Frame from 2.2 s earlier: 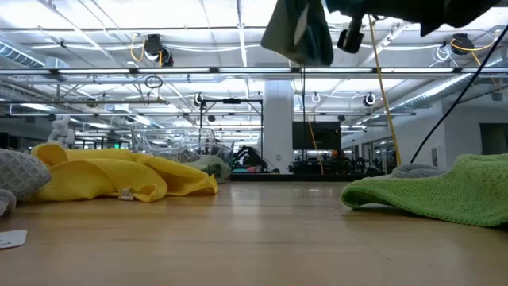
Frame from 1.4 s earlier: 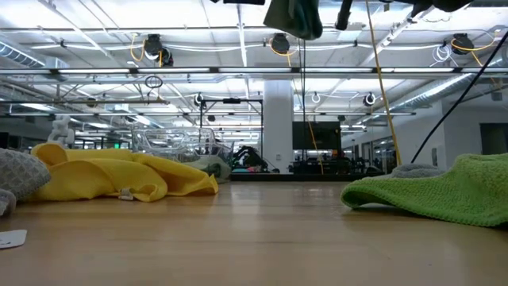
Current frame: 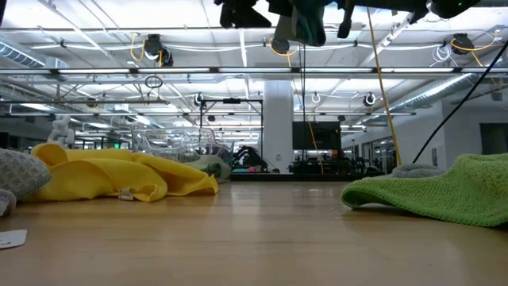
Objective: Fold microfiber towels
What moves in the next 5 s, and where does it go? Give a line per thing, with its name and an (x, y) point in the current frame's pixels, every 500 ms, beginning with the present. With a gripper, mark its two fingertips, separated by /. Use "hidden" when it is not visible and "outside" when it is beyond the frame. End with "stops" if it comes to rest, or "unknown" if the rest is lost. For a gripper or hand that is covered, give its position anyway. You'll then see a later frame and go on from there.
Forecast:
teal and white towel: (300, 17) (299, 19) (297, 21) (301, 20) (308, 17) (314, 15) (313, 19) (314, 21) (308, 23) (310, 26) (261, 44)
robot's left gripper: (272, 23)/(294, 13) (271, 24)/(294, 16) (279, 26)/(301, 14) (288, 34)/(303, 19) (304, 16)/(305, 14) (310, 7)/(312, 2) (308, 11)/outside (306, 15)/outside (301, 18)/outside (304, 13)/(305, 10) (282, 26)/(283, 23)
robot's right gripper: outside outside outside outside outside/(307, 0) (308, 3)/(308, 4) (308, 4)/(308, 5) (309, 5)/(309, 6) (308, 5)/(308, 6) (306, 8)/(306, 11) (317, 7)/(317, 22)

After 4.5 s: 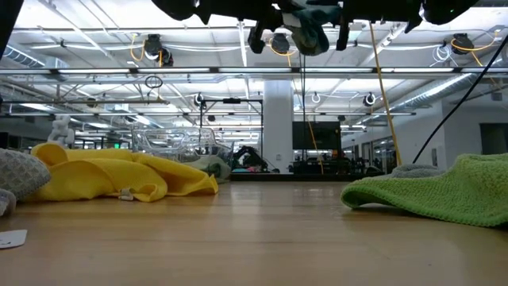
teal and white towel: (310, 26) (261, 44) (212, 62) (188, 110) (189, 147) (181, 156) (178, 157) stops
robot's left gripper: (304, 13)/(305, 10) (282, 26)/(283, 23) (213, 58)/(214, 56) (193, 106)/(194, 104) (194, 139)/(196, 137) (184, 158)/(186, 155) (174, 157)/(188, 141) (171, 122)/(181, 110) (179, 119)/(188, 114) (181, 152)/(187, 151) (169, 163)/(172, 159)
robot's right gripper: (306, 8)/(306, 11) (317, 7)/(317, 22) (331, 3)/(331, 20) (332, 2)/(331, 20) (328, 12)/(327, 29) (326, 15)/(326, 31) (327, 12)/(326, 29) stops

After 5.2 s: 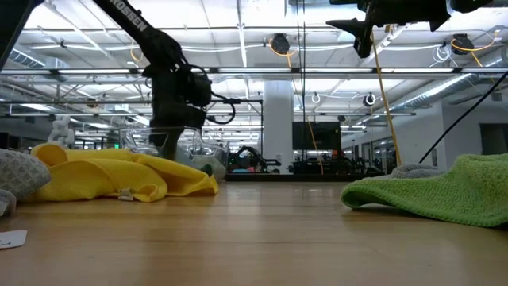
teal and white towel: (176, 160) (184, 132) (182, 144) (179, 157) (178, 164) (178, 166) (178, 168) stops
robot's left gripper: (168, 165)/(169, 164) (180, 116)/(179, 114) (170, 155)/(169, 152) (172, 172)/(170, 169) (178, 125)/(176, 120) (196, 170)/(196, 170) (198, 144)/(198, 144) (179, 171)/(179, 171) (190, 135)/(189, 134) (196, 76)/(197, 74) (184, 35)/(186, 33)
robot's right gripper: (329, 9)/(327, 26) (330, 8)/(327, 25) (331, 4)/(328, 23) (331, 4)/(328, 23) (331, 8)/(328, 26) (329, 11)/(327, 29) (329, 11)/(327, 29) (326, 18)/(324, 36) (326, 18)/(325, 36) (330, 22)/(330, 41) (343, 51)/(347, 70)

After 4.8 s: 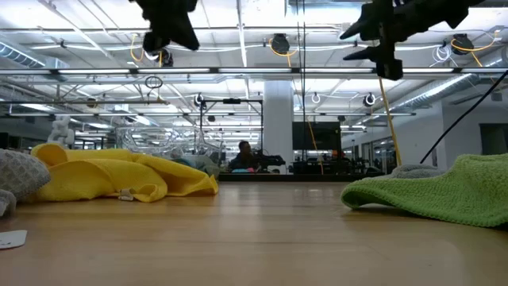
robot's left gripper: (197, 49)/(198, 47) (158, 60)/(160, 58) (167, 70)/(169, 66) (141, 82)/(153, 61) (113, 98)/(120, 79) (130, 98)/(134, 85) (140, 100)/(148, 91) (147, 90)/(156, 84) (135, 55)/(137, 43) (107, 5)/outside (108, 19)/outside
robot's right gripper: (340, 46)/(344, 64) (342, 65)/(348, 84) (329, 88)/(332, 103) (307, 112)/(307, 125) (285, 113)/(293, 133) (274, 124)/(288, 148) (273, 118)/(283, 141) (267, 110)/(274, 129) (265, 76)/(272, 96) (245, 56)/(257, 88) (213, 164)/(233, 177)

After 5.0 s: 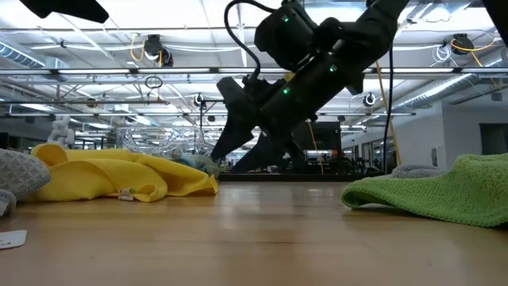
yellow towel: (118, 175) (118, 175) (121, 175) (208, 149) (262, 129) (310, 115) (330, 114) (344, 115) (352, 116) stops
robot's left gripper: (108, 19)/outside (158, 45)/(159, 33) (185, 59)/(194, 50) (215, 45)/(226, 35) (271, 18)/(284, 8) (258, 90)/(270, 87) (233, 99)/(244, 99) (271, 103)/(287, 100) (303, 151)/(320, 149) (310, 161)/(315, 161) (304, 160)/(312, 161)
robot's right gripper: (213, 164)/(233, 177) (208, 182)/(225, 191) (216, 194)/(217, 194) (264, 77)/(264, 78) (292, 34)/(292, 34) (328, 18)/(328, 18) outside outside outside outside outside

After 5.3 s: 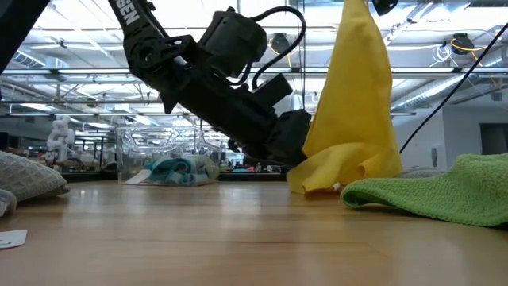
yellow towel: (355, 112) (355, 112) (356, 111) (355, 111) (337, 104) (263, 84) (218, 92) (252, 108) (237, 85) (240, 51) (291, 112)
robot's left gripper: (301, 162)/(308, 162) (295, 160)/(302, 161) (305, 152)/(313, 151) (306, 158)/(312, 158) (292, 105)/(292, 105) outside outside outside outside outside outside
robot's right gripper: (353, 2)/(353, 2) (353, 4)/(353, 4) outside outside outside outside outside (331, 27)/(331, 27) (332, 6)/(332, 6) outside outside

